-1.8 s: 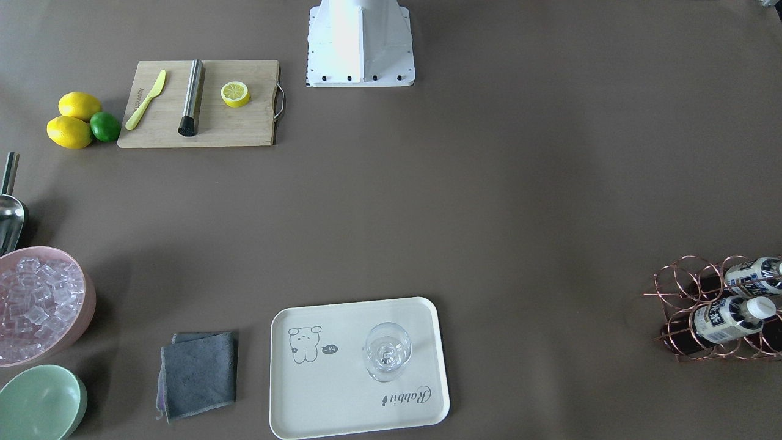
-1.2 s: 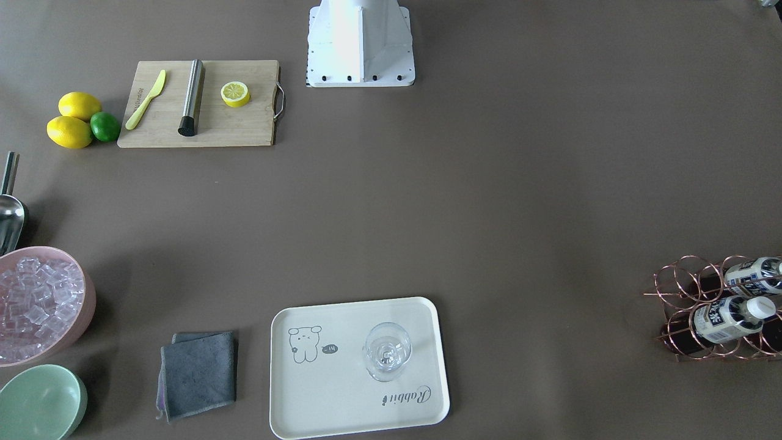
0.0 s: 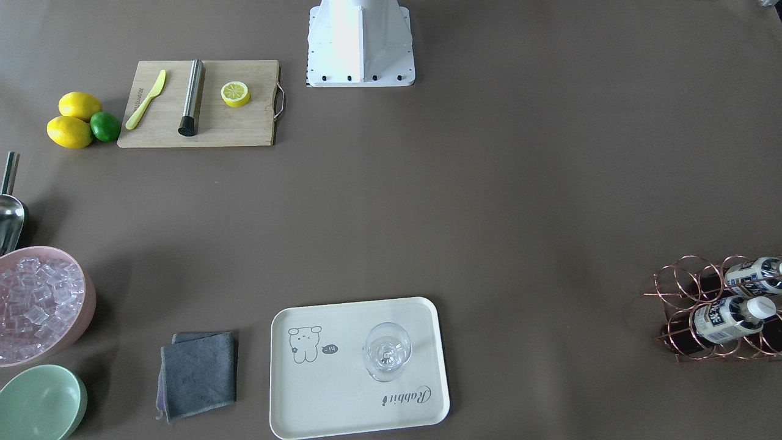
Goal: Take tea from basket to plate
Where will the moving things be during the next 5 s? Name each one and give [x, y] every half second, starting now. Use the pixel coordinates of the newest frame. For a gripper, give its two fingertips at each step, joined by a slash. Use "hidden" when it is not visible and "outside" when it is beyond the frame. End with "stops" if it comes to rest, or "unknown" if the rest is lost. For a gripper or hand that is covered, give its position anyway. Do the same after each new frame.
copper wire basket: [731, 308] [731, 308] [732, 298] [731, 284] [708, 237] [684, 191] [596, 175] [514, 161] [463, 160] [412, 158] [396, 160]
white-capped tea bottle: [717, 324] [717, 324] [718, 316] [715, 303] [682, 258] [649, 213] [554, 197] [467, 184] [417, 182] [368, 179] [351, 181]
white-capped tea bottle: [742, 280] [742, 280] [744, 270] [743, 257] [719, 208] [695, 160] [602, 148] [514, 137] [462, 135] [411, 134] [394, 136]
white-capped tea bottle: [780, 334] [780, 334] [780, 324] [779, 309] [764, 264] [749, 219] [655, 202] [566, 186] [514, 181] [461, 176] [444, 177]
robot's left gripper: outside outside outside outside outside outside [706, 112]/[698, 100] [568, 108]/[563, 96] [474, 96]/[470, 84] [427, 94]/[424, 82] [409, 103]/[406, 92]

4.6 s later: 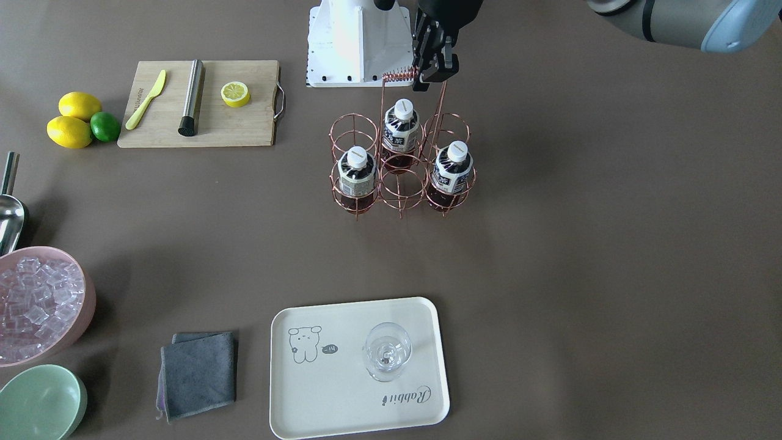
copper wire basket: [401, 158] [395, 161] [388, 164] [386, 164] [385, 163] [384, 163] [386, 168] stops
white-capped tea bottle: [357, 178] [350, 182] [342, 186] [339, 186] [338, 185] [337, 185] [341, 190] [339, 189] [337, 188] [338, 182] [321, 191]
white-capped tea bottle: [400, 133] [393, 137] [386, 140] [383, 141] [381, 141] [380, 141] [382, 146] stops
white-capped tea bottle: [450, 175] [443, 178] [436, 181] [433, 182] [431, 181] [429, 180] [432, 184] stops
robot's left gripper: [422, 95]/[419, 83] [407, 105]/[404, 93] [404, 106]/[402, 94] [394, 111]/[392, 100] stops
robot's right gripper: outside [4, 210]/outside [89, 208]/[31, 233] [187, 186]/[141, 222] [275, 165]/[234, 207] [328, 155]/[289, 198] [348, 147]/[313, 187] [354, 150]/[320, 188] [362, 161]/[330, 196] [358, 174]/[345, 188] [358, 161]/[343, 177]

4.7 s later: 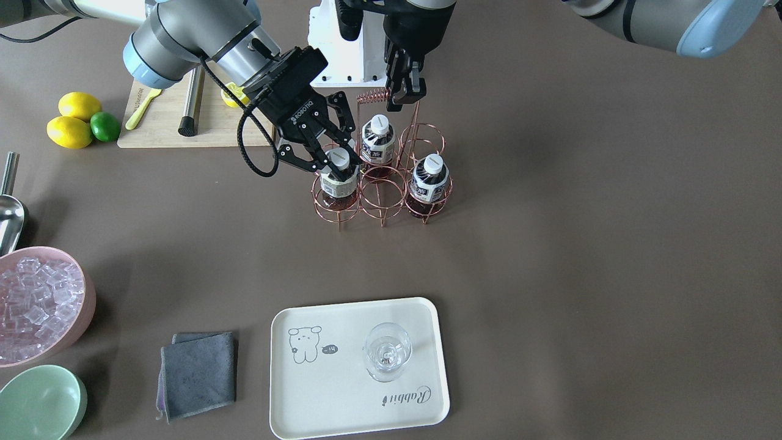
copper wire basket: [381, 167] [378, 168] [376, 169] [376, 171] [404, 177] [481, 194] [557, 210] [613, 225] [660, 239] [707, 252] [723, 270]
white-capped tea bottle: [338, 180] [305, 201] [272, 223] [244, 273] [241, 342] [271, 348] [301, 355] [311, 356] stops
white-capped tea bottle: [378, 145] [376, 146] [374, 147] [376, 149] [405, 155] [482, 169] [558, 184] [616, 198] [664, 213] [712, 228] [729, 244]
white-capped tea bottle: [428, 185] [425, 186] [423, 188] [425, 190] [457, 196] [539, 212] [621, 228] [676, 245] [718, 262] [761, 279] [774, 295]
robot's left gripper: [394, 115]/[392, 104] [395, 114]/[392, 103] [396, 114]/[393, 103] [397, 111]/[394, 99] [422, 114]/[418, 102] [503, 127]/[497, 115] [635, 143]/[626, 130] [763, 152]/[753, 139] outside outside outside
robot's right gripper: [361, 164]/[348, 179] [347, 162]/[332, 178] [311, 173]/[291, 191] [246, 270]/[223, 288] [249, 349]/[226, 367] [305, 349]/[284, 364] [325, 360]/[304, 374] [330, 357]/[310, 371] [341, 345]/[301, 374] [345, 331]/[290, 371] [276, 306]/[211, 346]

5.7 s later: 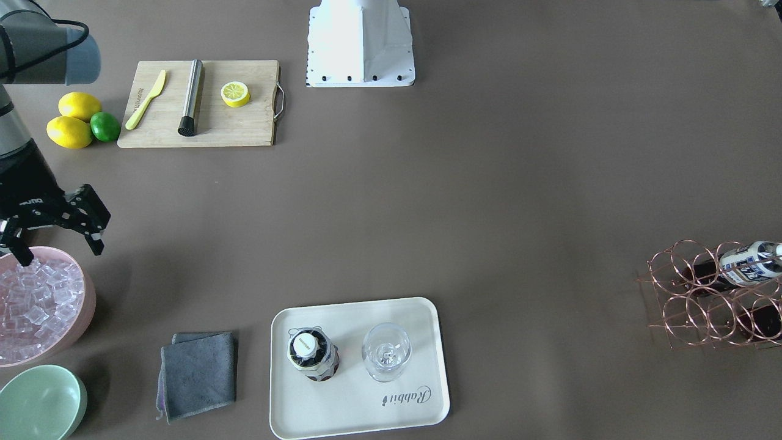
white-capped tea bottle: [742, 265] [743, 258] [742, 257] [740, 259] [736, 259] [732, 259] stops
white-capped tea bottle: [781, 318] [781, 309] [781, 309] [781, 310] [780, 308] [779, 306] stops
robot's right gripper: [103, 255]/[37, 266] outside outside outside outside outside outside stops

